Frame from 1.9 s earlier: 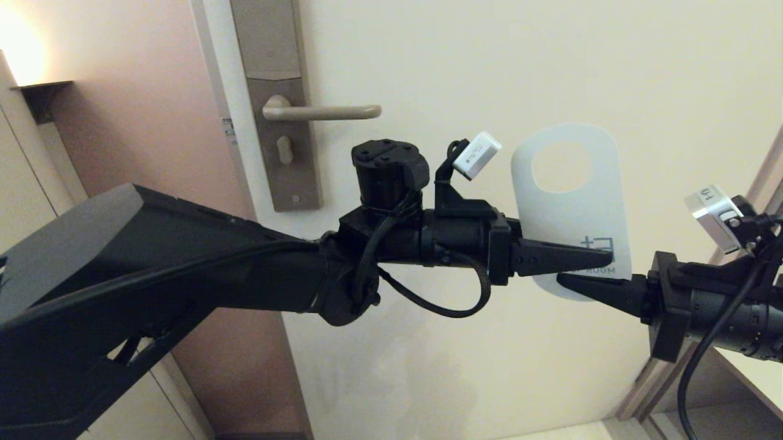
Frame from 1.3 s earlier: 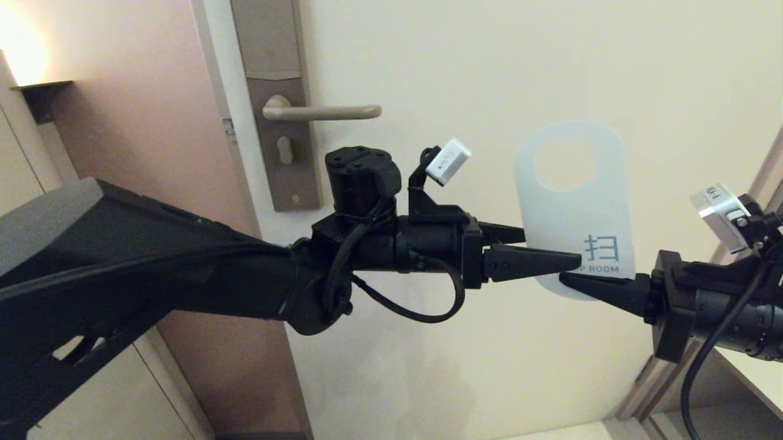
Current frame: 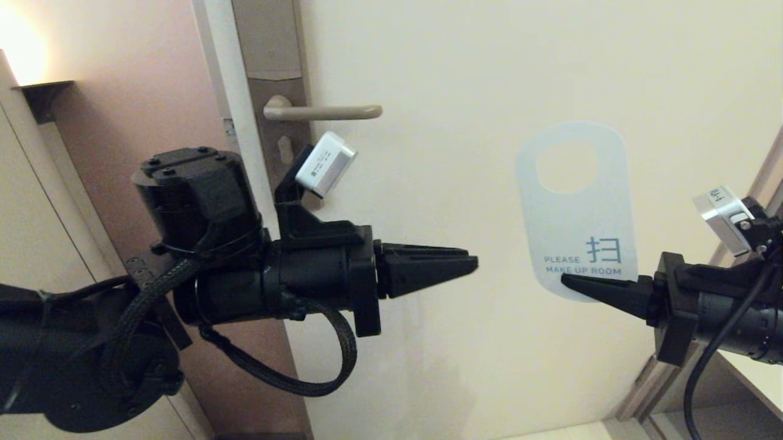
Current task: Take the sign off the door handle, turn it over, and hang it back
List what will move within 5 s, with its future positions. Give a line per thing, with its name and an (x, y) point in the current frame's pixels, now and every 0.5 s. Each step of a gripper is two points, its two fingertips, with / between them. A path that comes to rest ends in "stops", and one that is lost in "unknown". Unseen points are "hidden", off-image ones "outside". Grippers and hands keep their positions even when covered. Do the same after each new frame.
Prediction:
door hanger sign: (576, 211) (590, 225) (598, 235) (601, 233) (603, 231) (604, 231) (601, 232) (596, 215) (588, 187) (569, 179) (563, 185)
robot's left gripper: (464, 260)/(472, 268) (363, 269)/(363, 270) (209, 306)/(210, 306) (123, 365)/(124, 365) (89, 435)/(91, 436) outside outside outside outside outside outside
robot's right gripper: (564, 275)/(565, 274) (578, 293)/(578, 292) (583, 300)/(583, 298) (585, 298)/(585, 296) (588, 295)/(588, 294) (588, 296)/(588, 294) (585, 296)/(585, 295) (582, 286)/(582, 285) (571, 246)/(572, 245) (550, 231)/(551, 230) (548, 241)/(549, 240)

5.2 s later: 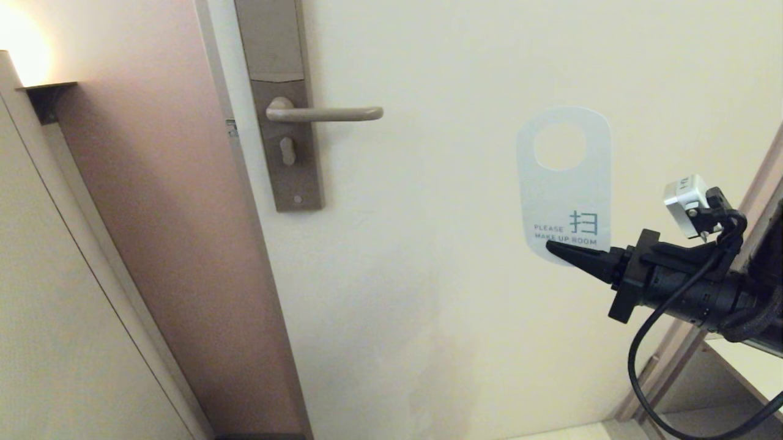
door hanger sign: (564, 187) (565, 180) (564, 174) (551, 169) (529, 164) (497, 154) (460, 126) (429, 126) (432, 133) (428, 139) (420, 143)
robot's right gripper: (549, 242)/(550, 242) (551, 241)/(552, 240) (543, 228)/(544, 228) (535, 218)/(536, 217) (508, 228)/(509, 227) (479, 219)/(479, 218) (439, 199)/(440, 198) (417, 187)/(418, 186) (423, 186)/(424, 185) (421, 189)/(422, 188) (412, 192)/(413, 191)

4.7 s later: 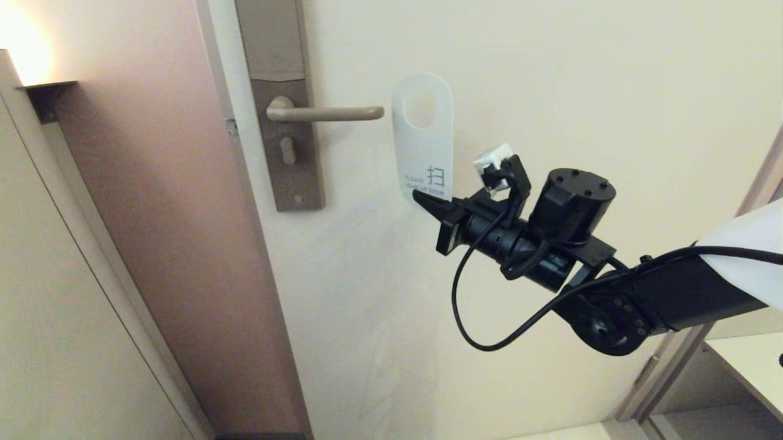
door hanger sign: (423, 141) (416, 145) (405, 144) (382, 149) (364, 154) (343, 158) (321, 162) (314, 163) stops
robot's right gripper: (415, 191)/(417, 190) (410, 194)/(411, 194) (401, 190)/(403, 189) (383, 198)/(384, 197) (363, 205)/(365, 204) (347, 210)/(348, 209) (327, 223)/(334, 216) (312, 241)/(346, 209) (307, 240)/(353, 199) (325, 241)/(374, 200) (346, 227)/(371, 207)

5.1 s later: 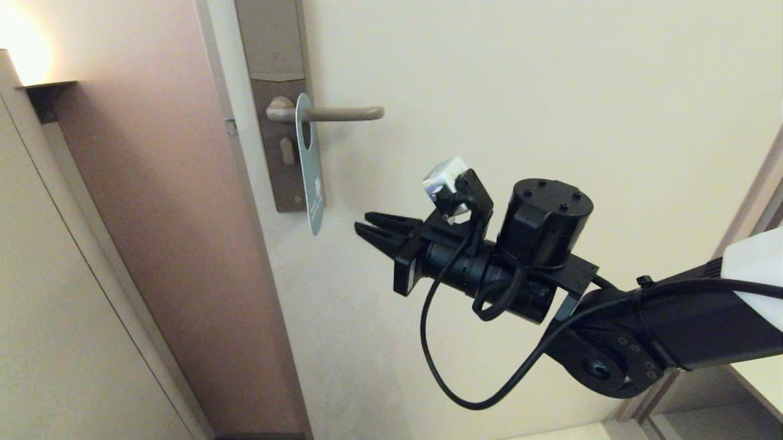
door hanger sign: (310, 164) (310, 164) (310, 164) (306, 163) (291, 162) (284, 161) (284, 162) (284, 163) (284, 163) (284, 160) (284, 155)
robot's right gripper: (357, 222)/(366, 214) (362, 212)/(363, 211) (342, 182)/(343, 181) (314, 176)/(315, 176) (279, 180)/(280, 179) (293, 178)/(294, 177) (298, 164)/(299, 163) (288, 176)/(289, 175) (261, 172)/(262, 171) (253, 173)/(254, 172) (272, 178)/(273, 177)

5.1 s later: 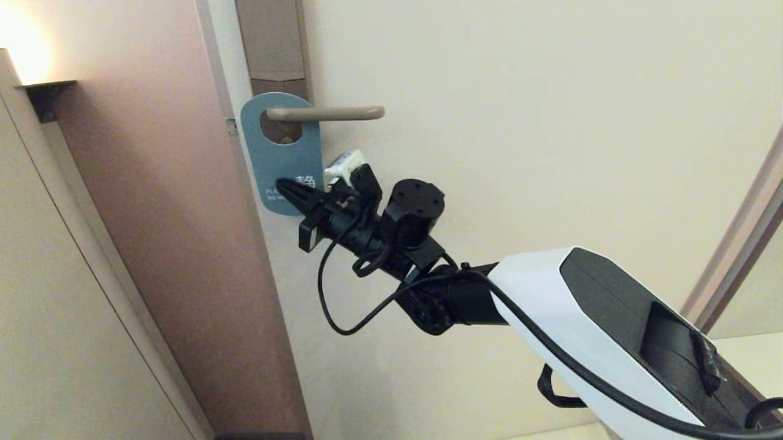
robot's right gripper: (278, 179)/(279, 178) (297, 183)/(298, 182) (309, 191)/(310, 190) (316, 187)/(317, 186) (383, 176)/(383, 175) (517, 153)/(518, 152) (613, 185)/(614, 185) (666, 247)/(667, 246) (715, 326)/(716, 326) (764, 415)/(765, 415) outside

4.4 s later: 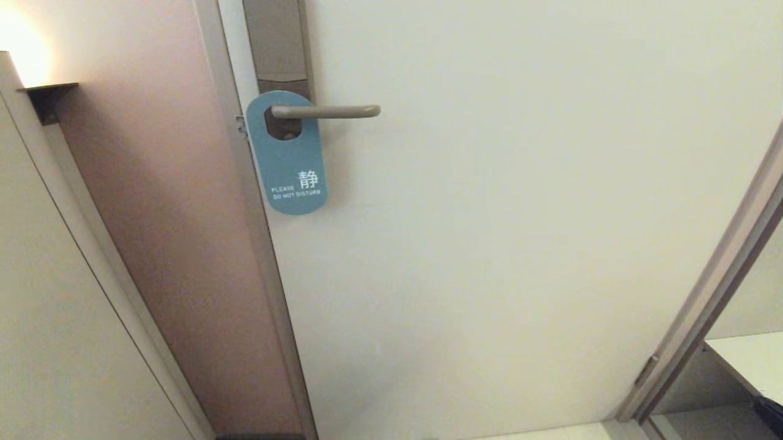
robot's right gripper: (758, 397)/(760, 397) outside outside stops

